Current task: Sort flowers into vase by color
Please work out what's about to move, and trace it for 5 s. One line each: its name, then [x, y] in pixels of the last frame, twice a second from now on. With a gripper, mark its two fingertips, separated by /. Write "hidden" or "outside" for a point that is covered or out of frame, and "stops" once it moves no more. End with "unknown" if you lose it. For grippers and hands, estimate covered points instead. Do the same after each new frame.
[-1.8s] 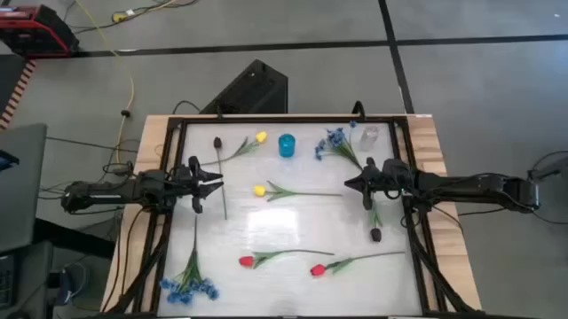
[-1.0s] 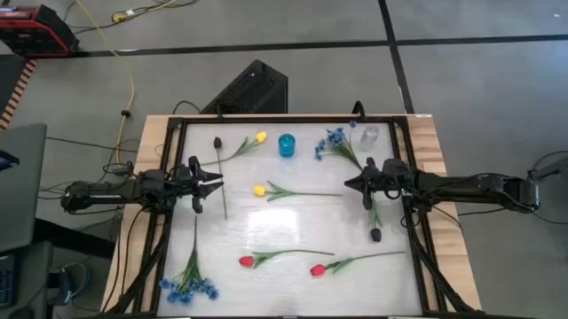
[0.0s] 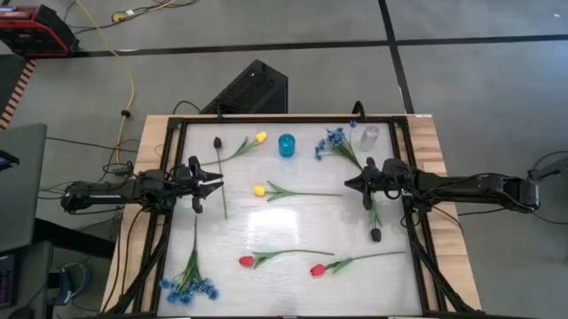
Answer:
blue flower bunch: [342, 148] [342, 148] [342, 148] [342, 148] [342, 148] [340, 145] [338, 142] [323, 120] [305, 100] [297, 100] [291, 103]
robot's left gripper: [223, 177]/[224, 183] [222, 174]/[223, 179] [223, 174]/[224, 179] [235, 183]/[236, 188] [241, 201]/[240, 206] [241, 208]/[240, 214] [242, 204]/[241, 210] [242, 204]/[241, 210] [242, 197]/[242, 203] stops
robot's right gripper: [345, 184]/[345, 183] [344, 182]/[344, 181] [338, 175]/[338, 173] [349, 173]/[351, 170] [351, 170]/[359, 163] [354, 172]/[360, 166] [352, 162]/[352, 162] [319, 128]/[320, 127] [294, 122]/[294, 122] [289, 119]/[290, 119] [289, 119]/[289, 119]

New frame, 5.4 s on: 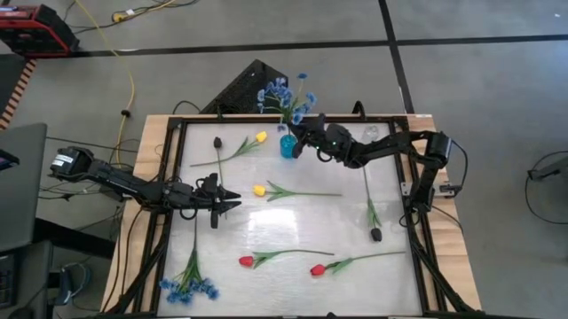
blue flower bunch: [191, 273] [191, 273] [191, 273] [191, 273] [191, 273] [191, 273] [190, 274] [206, 257] [236, 239] [247, 235] [249, 234]
robot's left gripper: [241, 197]/[241, 202] [241, 197]/[241, 202] [240, 210]/[239, 215] [222, 217]/[224, 222] [201, 245]/[206, 248] [192, 252]/[197, 255] [194, 253]/[200, 256] [212, 240]/[212, 241] [252, 226]/[253, 226] [262, 222]/[262, 222] [262, 219]/[263, 220]
robot's right gripper: [288, 125]/[289, 124] [289, 140]/[294, 133] [310, 162]/[316, 151] [305, 189]/[307, 176] [303, 196]/[303, 182] [303, 198]/[303, 184] [301, 198]/[301, 184] [300, 198]/[300, 184] [296, 219]/[289, 207] [287, 217]/[281, 209] [268, 211]/[262, 205]

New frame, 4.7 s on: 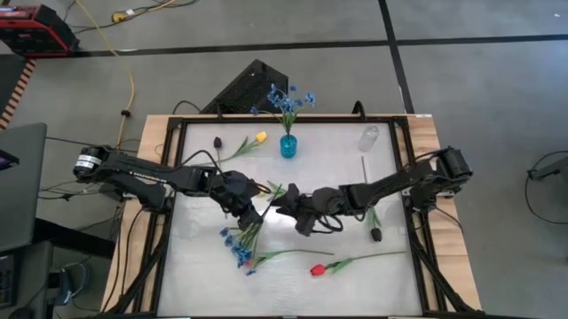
blue flower bunch: [249, 234] [249, 234] [259, 244] [255, 226] [230, 181] [228, 182] [228, 180] [227, 177] [230, 176] [238, 170] [244, 172]
robot's left gripper: [262, 220]/[262, 221] [262, 219]/[262, 219] [263, 211]/[263, 213] [258, 184]/[258, 188] [250, 187]/[249, 191] [250, 181]/[250, 184] [251, 180]/[252, 184] [249, 174]/[250, 185] [257, 168]/[259, 180] [265, 174]/[265, 174] [266, 176]/[266, 176]
robot's right gripper: [276, 212]/[271, 204] [266, 209]/[263, 205] [274, 216]/[273, 215] [275, 213]/[274, 212] [255, 186]/[255, 185] [254, 187]/[253, 185] [254, 182]/[253, 180] [254, 181]/[254, 179] [254, 181]/[254, 179] [256, 190]/[255, 186] [258, 196]/[254, 184]

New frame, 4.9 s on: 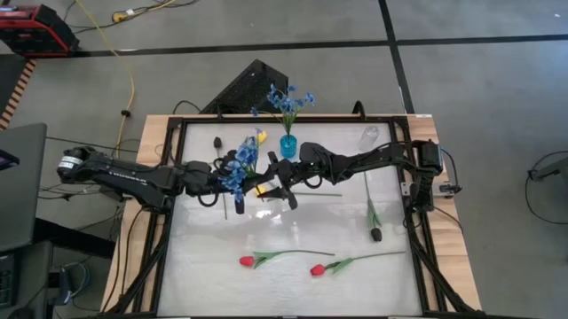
blue flower bunch: [244, 172] [246, 171] [261, 150] [290, 118] [302, 113] [299, 114] [291, 123] [288, 130] stops
robot's left gripper: [266, 177]/[266, 177] [266, 175]/[266, 176] [252, 165]/[256, 175] [232, 158]/[237, 167] [239, 169]/[244, 178] [240, 170]/[245, 179] [240, 169]/[245, 178] [240, 169]/[245, 178] [239, 172]/[244, 181] [240, 174]/[246, 183] [246, 177]/[251, 186]
robot's right gripper: [258, 196]/[254, 184] [255, 188]/[255, 186] [261, 171]/[261, 170] [299, 132]/[299, 131] [294, 128]/[295, 127] [293, 128]/[293, 128] [289, 135]/[291, 132] [289, 147]/[294, 137] [317, 165]/[320, 154] [353, 195]/[352, 182] [381, 194]/[369, 189]

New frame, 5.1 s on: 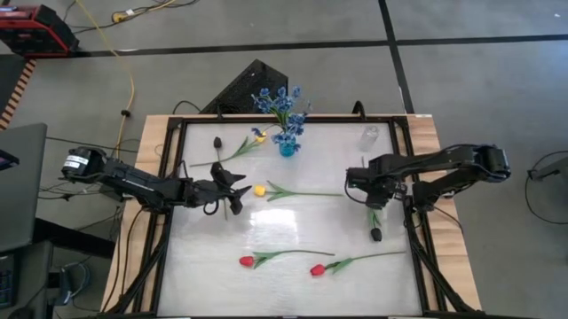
black tulip with leaves: [371, 209] [371, 209] [368, 210] [349, 213] [334, 174] [323, 129] [320, 119] [319, 118] [316, 117] stops
robot's right gripper: [382, 192]/[370, 188] [377, 194]/[364, 192] [374, 198]/[374, 198] [364, 208]/[364, 208] [320, 172]/[320, 172] [313, 128]/[313, 128] [310, 122]/[310, 121] [310, 121]/[310, 121] [306, 121]/[306, 121] stops

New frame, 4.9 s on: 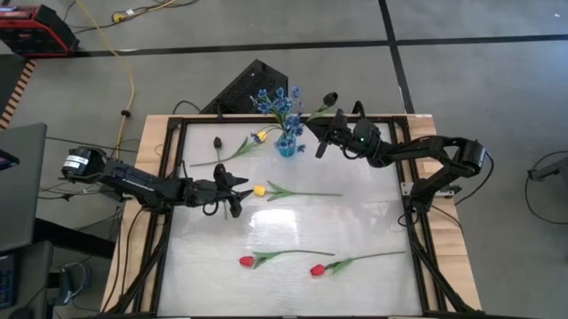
black tulip with leaves: [312, 116] [309, 121] [306, 125] stops
black tulip with bare stem: [221, 172] [221, 172] [221, 172] [221, 172] [221, 172] [222, 172] [226, 167] [235, 152] [247, 155] [250, 179] [274, 189]
robot's left gripper: [249, 180]/[253, 190] [249, 181]/[253, 190] [249, 181]/[253, 190] [248, 179]/[253, 188] [223, 164]/[230, 167] [218, 172]/[224, 173] [226, 171]/[227, 171] [233, 149]/[233, 149] [250, 166]/[250, 166] [250, 191]/[250, 191] [275, 195]/[275, 195]
robot's right gripper: [305, 123]/[306, 123] [297, 128]/[297, 128] [295, 132]/[296, 131] [304, 139]/[308, 132] [322, 153]/[326, 145] [320, 163]/[323, 154] [322, 164]/[325, 155] [322, 164]/[325, 156] [319, 179]/[320, 170] [306, 209]/[302, 196] [279, 208]/[276, 194]

